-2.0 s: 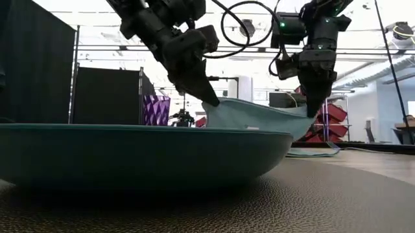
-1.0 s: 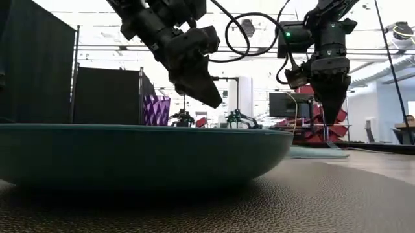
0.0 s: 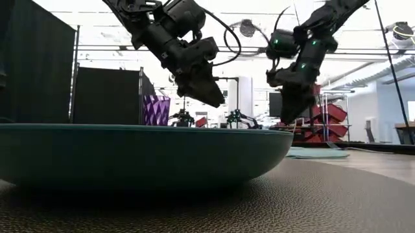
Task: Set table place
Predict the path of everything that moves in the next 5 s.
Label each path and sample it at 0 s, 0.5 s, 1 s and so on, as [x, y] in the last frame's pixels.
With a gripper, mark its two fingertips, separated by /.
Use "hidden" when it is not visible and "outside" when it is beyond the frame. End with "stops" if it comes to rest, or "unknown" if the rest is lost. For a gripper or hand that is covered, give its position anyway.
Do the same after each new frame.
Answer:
light teal cloth napkin: [279, 153] [279, 153] [279, 153] [279, 153] [279, 153] [279, 153] [259, 141] [234, 126] [228, 107] [230, 106] [229, 118]
left gripper: [217, 107]/[224, 102] [208, 112]/[215, 109] [199, 129]/[207, 126] [191, 146]/[198, 142] [192, 146]/[197, 144] [193, 146]/[196, 145] [193, 123]/[196, 121] [194, 94]/[197, 91] [190, 68]/[193, 66] [187, 66]/[190, 63] [178, 81]/[181, 78]
right gripper: [287, 125]/[281, 121] [276, 134]/[272, 130] [278, 139]/[272, 135] [280, 144]/[272, 140] [277, 147]/[271, 144] [275, 147]/[272, 146] [270, 130]/[267, 128] [263, 107]/[261, 106] [260, 71]/[257, 69] [269, 68]/[267, 66] [283, 90]/[280, 87]

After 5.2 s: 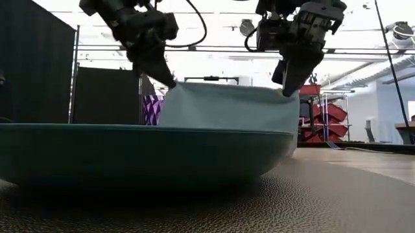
light teal cloth napkin: [230, 122] [228, 134] [229, 143] [228, 144] [228, 148] stops
left gripper: [172, 88]/[175, 84] [173, 111]/[176, 108] [176, 129]/[180, 127] [176, 129]/[180, 127] [185, 117]/[189, 115] [193, 106]/[197, 102] [177, 111]/[182, 107] [171, 136]/[178, 133] [169, 142]/[177, 139] [170, 147]/[176, 144] [173, 144]/[178, 141]
right gripper: [287, 97]/[284, 95] [274, 111]/[270, 109] [272, 129]/[269, 127] [271, 135]/[268, 132] [279, 131]/[276, 128] [288, 127]/[285, 124] [270, 116]/[267, 113] [268, 122]/[265, 120] [268, 129]/[264, 127] [268, 132]/[264, 130] [269, 133]/[266, 130]

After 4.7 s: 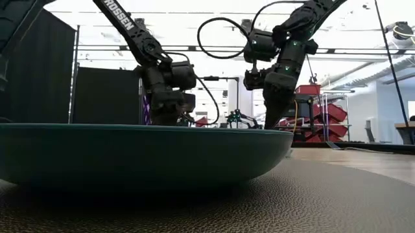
light teal cloth napkin: [227, 151] [227, 151] [228, 151] [228, 151] [228, 151] [228, 151] [228, 151] [227, 151] [226, 147] [219, 136] [203, 131]
left gripper: [171, 148]/[176, 146] [175, 141]/[180, 139] [186, 135]/[190, 132] [187, 135]/[191, 132] [180, 138]/[186, 135] [174, 144]/[180, 141] [167, 148]/[174, 146] [169, 147]/[173, 146] [174, 142]/[177, 140] [175, 119]/[179, 117] [160, 110]/[164, 109]
right gripper: [268, 133]/[265, 130] [270, 133]/[267, 131] [271, 135]/[267, 132] [270, 136]/[266, 133] [269, 137]/[265, 134] [273, 147]/[267, 145] [273, 148]/[268, 145] [273, 148]/[270, 146] [273, 142]/[270, 140] [260, 122]/[256, 120] [248, 124]/[245, 122]

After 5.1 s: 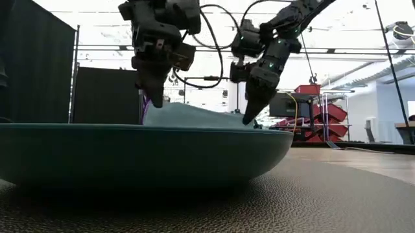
light teal cloth napkin: [200, 130] [166, 132] [128, 127] [88, 124] [43, 119] [29, 112] [28, 107] [28, 107] [29, 122] hidden hidden
left gripper: [157, 108]/[161, 107] [129, 109]/[134, 107] [86, 102]/[92, 102] [52, 84]/[58, 83] [0, 61]/[0, 61] outside outside outside outside outside [34, 133]/[49, 128]
right gripper: [246, 125]/[243, 122] [213, 120]/[210, 117] [189, 112]/[186, 109] [160, 113]/[157, 109] [121, 111]/[118, 107] [106, 105]/[103, 101] [105, 104]/[102, 100] [107, 105]/[104, 101] [114, 106]/[110, 102] [153, 103]/[149, 99] [222, 62]/[219, 60]

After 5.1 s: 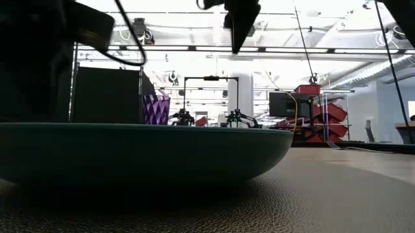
left gripper: [34, 133]/[49, 128] [98, 123]/[107, 118] [121, 130]/[129, 127] [112, 146]/[120, 143] [98, 152]/[105, 150] [98, 150]/[106, 148] [133, 128]/[140, 125] [188, 92]/[196, 87] [198, 78]/[207, 75] [187, 80]/[195, 77] [187, 74]/[194, 71]
right gripper: [236, 54]/[233, 52] [267, 62]/[263, 61] [280, 66]/[277, 64] [282, 67]/[278, 65] [281, 66]/[277, 64] [280, 66]/[276, 64] [289, 68]/[284, 66] [294, 76]/[290, 74] [316, 107]/[311, 104] [334, 127]/[326, 127] [346, 128]/[335, 130]

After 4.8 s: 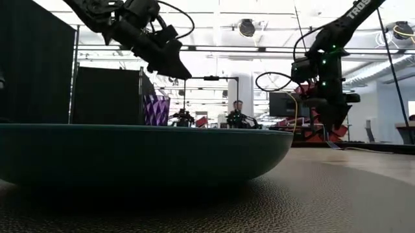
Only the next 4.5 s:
silver fork: [358, 149] [358, 149] [358, 149] [357, 149] [355, 149] [352, 149] [320, 125] [266, 82] [241, 71] [235, 74]
left gripper: [185, 80]/[192, 76] [188, 71]/[196, 68] [190, 70]/[197, 66] [191, 69]/[198, 65] [191, 69]/[198, 65] [191, 68]/[199, 65] [196, 61]/[202, 57] [201, 50]/[208, 42] [206, 48]/[213, 39] [217, 57]/[224, 49]
right gripper: [338, 130]/[327, 133] [351, 131]/[340, 134] [353, 140]/[344, 145] [350, 146]/[344, 151] [347, 148]/[342, 151] [344, 149]/[341, 150] [316, 125]/[312, 125] [262, 81]/[259, 78] [237, 69]/[235, 64] [232, 72]/[230, 67]

